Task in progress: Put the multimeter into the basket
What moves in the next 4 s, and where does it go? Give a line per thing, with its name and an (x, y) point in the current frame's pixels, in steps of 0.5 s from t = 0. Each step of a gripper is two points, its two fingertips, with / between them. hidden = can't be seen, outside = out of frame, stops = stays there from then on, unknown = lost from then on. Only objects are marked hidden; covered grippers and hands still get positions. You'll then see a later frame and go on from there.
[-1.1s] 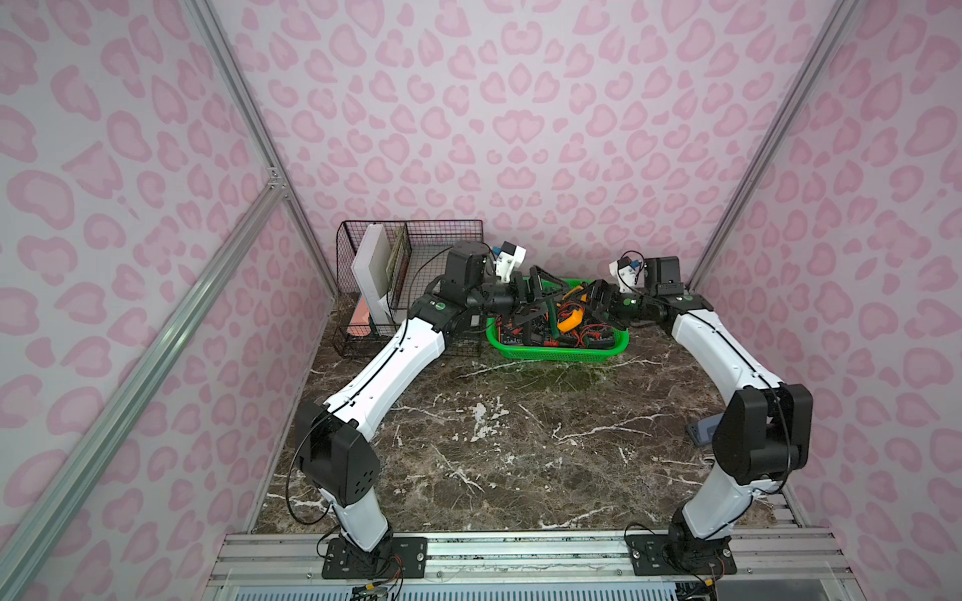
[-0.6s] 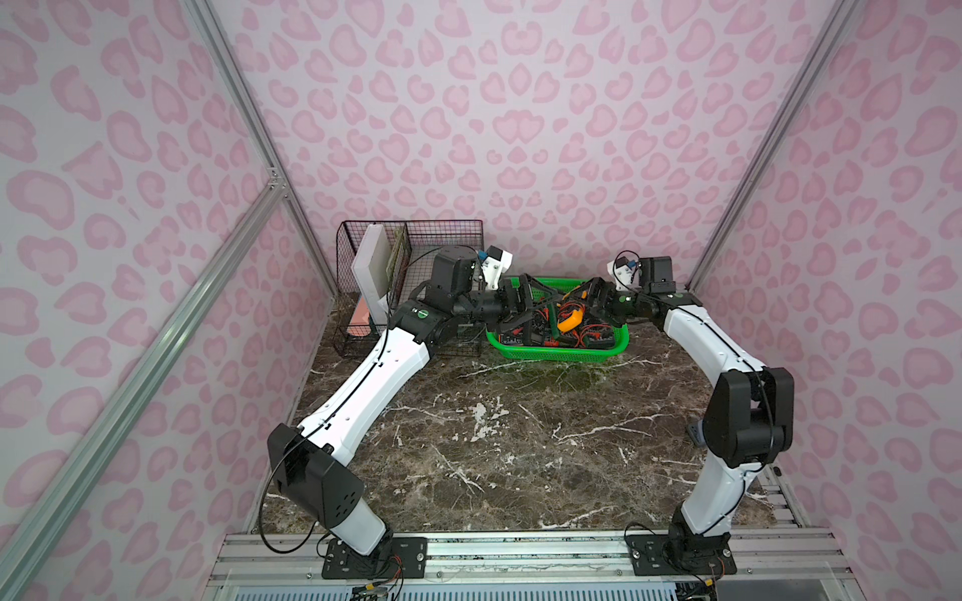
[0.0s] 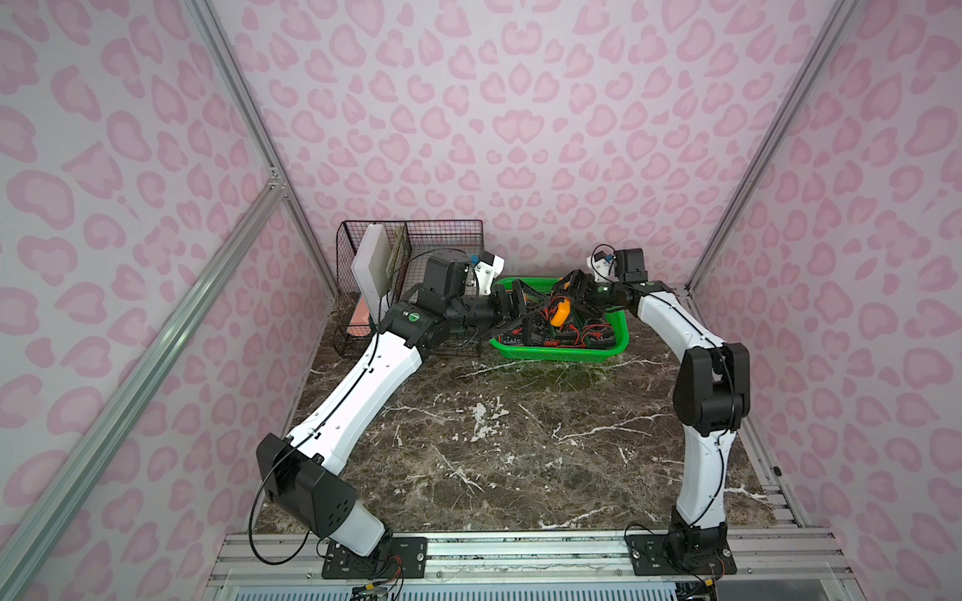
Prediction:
robot's left gripper: (523, 319)/(548, 301) (522, 322)/(548, 304) (517, 323)/(543, 305) (514, 325)/(540, 308) (447, 334)/(485, 328) (375, 354)/(420, 352) (359, 380)/(401, 375) (371, 375)/(409, 372) (369, 375)/(406, 371)
robot's right gripper: (554, 286)/(573, 302) (561, 274)/(579, 290) (534, 278)/(552, 292) (566, 262)/(582, 278) (612, 294)/(638, 305) (645, 351)/(681, 363) (661, 368)/(701, 381) (650, 366)/(689, 374) (644, 365)/(685, 370)

